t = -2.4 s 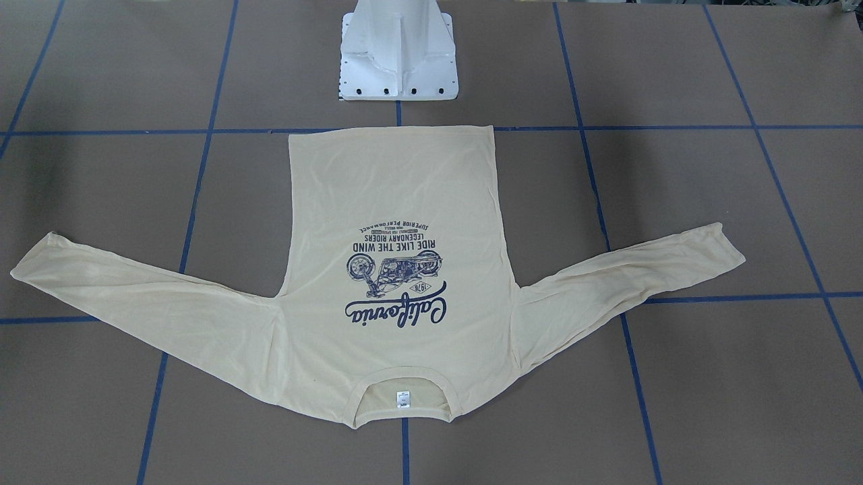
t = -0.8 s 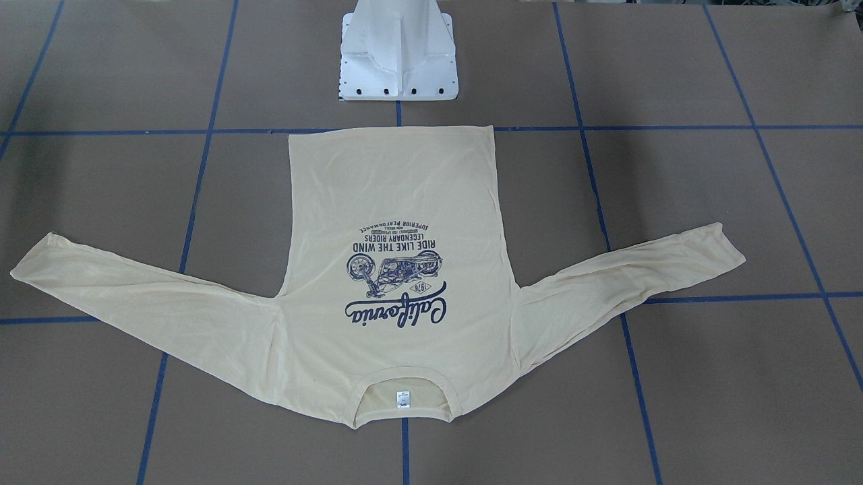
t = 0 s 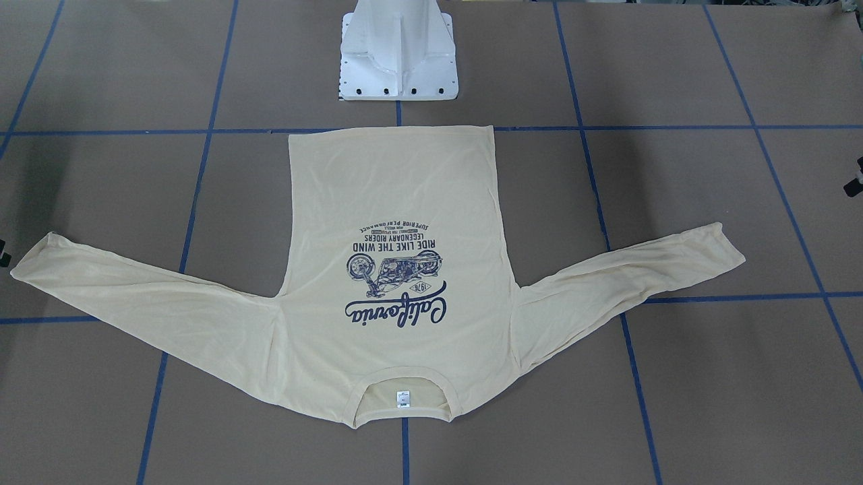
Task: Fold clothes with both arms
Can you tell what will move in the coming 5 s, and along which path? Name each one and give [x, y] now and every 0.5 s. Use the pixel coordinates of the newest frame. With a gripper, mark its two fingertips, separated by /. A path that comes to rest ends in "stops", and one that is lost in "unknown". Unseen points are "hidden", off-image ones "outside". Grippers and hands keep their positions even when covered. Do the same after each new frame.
cream long-sleeve shirt: [388, 284] [388, 284] [388, 284] [388, 284] [388, 284] [397, 284] [406, 283] [415, 282] [422, 280] stops
robot's left gripper: outside/[848, 194] outside/[848, 194] outside/[848, 194] outside/[848, 194] outside/[849, 193] outside/[848, 192] outside/[848, 191] outside/[847, 190] outside/[847, 190] outside/[830, 198] [820, 239]/[775, 230]
robot's right gripper: [6, 263]/outside [25, 270]/outside [35, 274]/outside [22, 273]/[15, 273] [30, 267]/[29, 267] [112, 291]/[112, 291] [315, 317]/[315, 317] [427, 321]/[427, 321] [509, 316]/[509, 316] [554, 308]/[533, 307] [574, 314]/[514, 305]

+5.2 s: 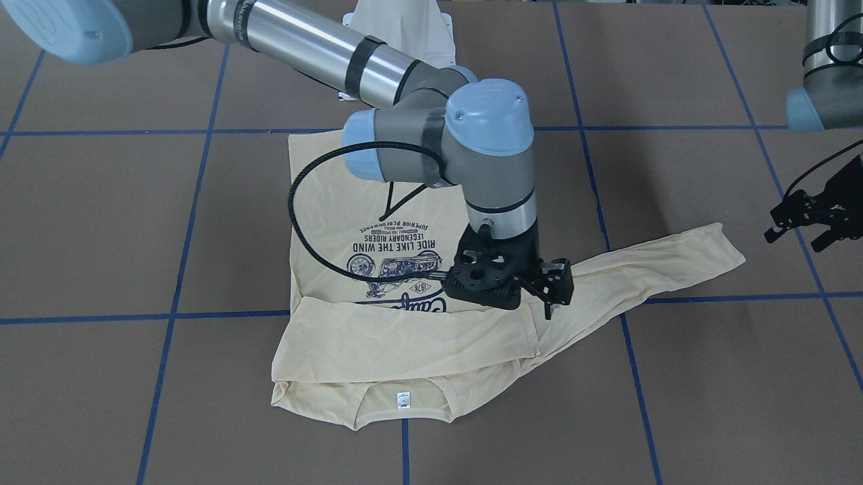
robot's left gripper: [812, 250]/[767, 241] [773, 261]/[742, 254] [752, 263]/[725, 257] [750, 267]/[724, 262] [753, 265]/[727, 260] [752, 263]/[731, 260] [750, 263]/[732, 261] [747, 263]/[734, 261] [748, 263]/[734, 261] [746, 263]/[735, 261] [733, 259]/[733, 259]
robot's right gripper: [538, 312]/[479, 300] [425, 298]/[372, 286] [354, 288]/[304, 277] [334, 283]/[285, 272] stops

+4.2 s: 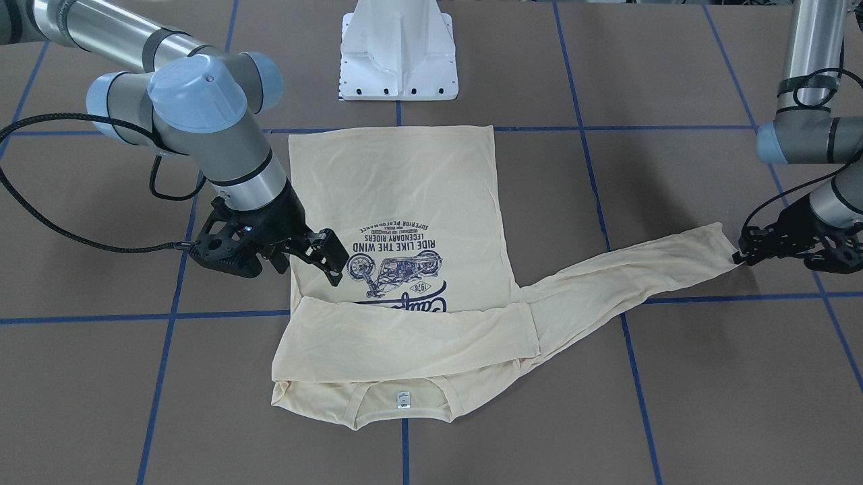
cream long-sleeve shirt: [423, 280] [421, 280] [419, 280] [417, 280] [409, 279] [404, 279] stops
robot's left gripper: [747, 263]/[734, 261] [742, 262]/[738, 262] [718, 253]/[718, 253] [631, 254]/[631, 254] [482, 239]/[482, 239] [385, 248]/[384, 248] [338, 261]/[338, 261] [318, 260]/[305, 261] [324, 256]/[298, 260] [439, 237]/[416, 234] [549, 222]/[526, 215]
robot's right gripper: [337, 281]/[288, 271] [338, 281]/[289, 270] [324, 282]/[276, 271] [250, 286]/[200, 277] [161, 297]/[107, 291] [127, 300]/[70, 295] [121, 300]/[64, 294] [106, 297]/[48, 292] [108, 292]/[51, 287] [188, 247]/[139, 240] [292, 176]/[254, 166]

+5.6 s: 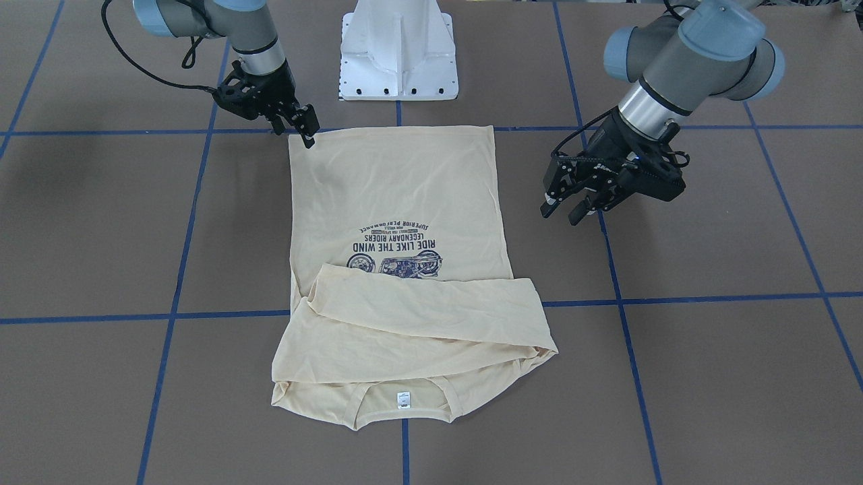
robot's left gripper: [569, 223]/[543, 216] [569, 223]/[543, 215] [569, 222]/[542, 215] [569, 222]/[542, 215] [569, 222]/[542, 215] [570, 221]/[543, 214] [542, 184]/[519, 186] [501, 141]/[481, 147] [493, 128]/[475, 134] stops
robot's right gripper: [310, 147]/[282, 135] [307, 147]/[281, 134] [304, 149]/[281, 137] [306, 146]/[283, 134] [299, 144]/[289, 138] [293, 138]/[292, 137] [287, 131]/[287, 130] stops

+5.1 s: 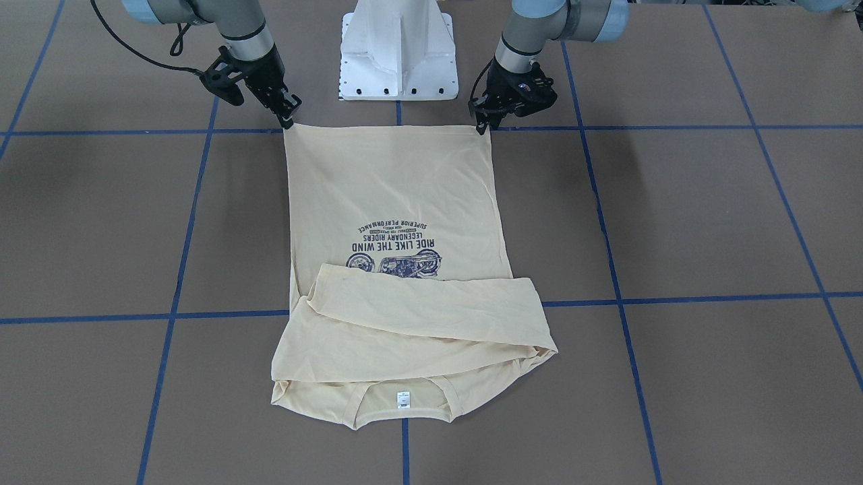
cream long-sleeve shirt: [401, 278] [401, 278] [400, 277] [397, 266] [393, 254] [390, 249] [392, 268] [395, 286] [396, 302] stops
robot's left gripper: [492, 130]/[478, 135] [492, 131]/[480, 136] [488, 131]/[481, 133] [482, 129]/[482, 129] [476, 105]/[476, 105] [475, 97]/[475, 97] [502, 188]/[502, 188] [529, 275]/[528, 275] [528, 319]/[528, 319] [533, 353]/[533, 353] [534, 354]/[533, 355]
robot's right gripper: [289, 128]/[288, 128] [289, 127]/[288, 127] [289, 127]/[289, 127] [291, 124]/[291, 123] [285, 97]/[284, 97] [276, 98]/[276, 98] [269, 189]/[268, 189] [261, 276]/[260, 276] [265, 337]/[265, 337] [268, 356]/[267, 356] [277, 362]/[268, 356]

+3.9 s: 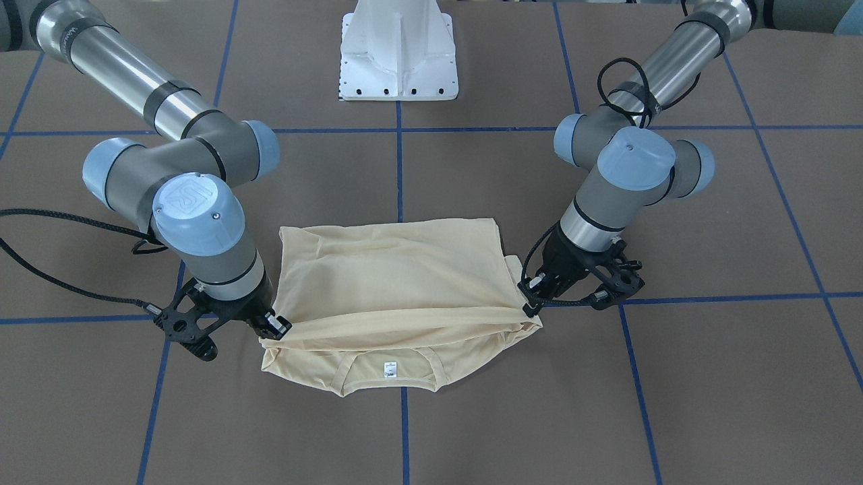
cream long-sleeve shirt: [396, 302] [396, 304] [396, 307] [396, 309] [396, 309] [396, 309] [396, 309] [396, 309] [396, 309] [396, 308] [366, 253]
robot's left gripper: [529, 312]/[529, 312] [532, 351]/[532, 351] [534, 354]/[534, 355] [540, 355]/[531, 358] [555, 323]/[542, 326] [566, 321]/[553, 324] [573, 326]/[561, 329] [581, 327]/[569, 330] [590, 328]/[578, 331] [594, 325]/[582, 327] [568, 286]/[557, 286]
robot's right gripper: [266, 332]/[266, 331] [267, 356]/[266, 355] [273, 360]/[268, 357] [297, 370]/[266, 351] [273, 310]/[243, 292] [286, 251]/[264, 232] [298, 245]/[277, 227] [296, 248]/[278, 231] [290, 242]/[287, 240] [287, 227]/[286, 227] [282, 146]/[282, 146]

